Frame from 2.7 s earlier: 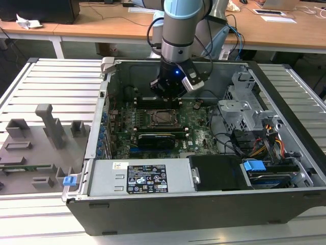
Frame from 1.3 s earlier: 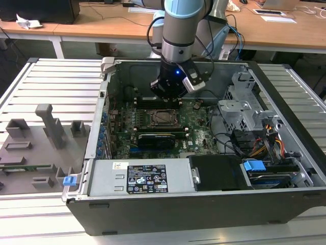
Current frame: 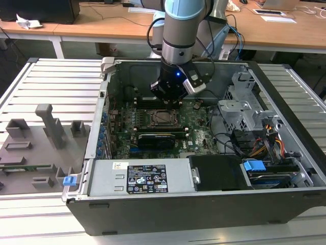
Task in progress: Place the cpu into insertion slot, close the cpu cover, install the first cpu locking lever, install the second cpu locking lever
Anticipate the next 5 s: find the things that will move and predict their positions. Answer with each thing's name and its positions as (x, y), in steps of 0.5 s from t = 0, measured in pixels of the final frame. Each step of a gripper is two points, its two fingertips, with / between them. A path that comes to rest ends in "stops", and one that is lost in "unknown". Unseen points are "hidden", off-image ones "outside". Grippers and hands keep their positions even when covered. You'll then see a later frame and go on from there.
metal cpu locking lever: (176, 119) (176, 119) (176, 119) (176, 119) (176, 119) (176, 119) (175, 119) (174, 120) (172, 121) (171, 122) (169, 122)
gripper: (169, 110)/(169, 110) (169, 111)/(169, 111) (170, 108)/(169, 108) (170, 103)/(170, 103) (171, 107)/(171, 107) (171, 111)/(171, 111) (172, 115)/(171, 115) (172, 119)/(172, 119) (170, 120)/(170, 120) (166, 122)/(166, 122) (162, 122)/(162, 122)

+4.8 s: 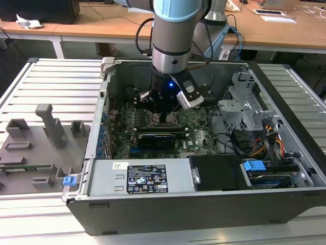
metal cpu locking lever: (170, 122) (169, 123) (168, 124) (166, 124) (165, 125) stops
gripper: (163, 122)/(163, 122) (162, 123)/(161, 123) (160, 125)/(160, 125) (157, 125)/(157, 125) (155, 126)/(155, 126) (154, 126)/(154, 126) (153, 127)/(152, 127) stops

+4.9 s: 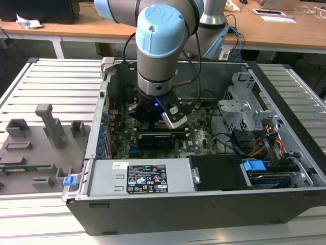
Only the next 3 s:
gripper: (151, 127)/(151, 127) (151, 127)/(150, 127) (150, 126)/(150, 126) (150, 127)/(149, 127) (149, 126)/(149, 126) (149, 123)/(149, 123) (149, 120)/(149, 120)

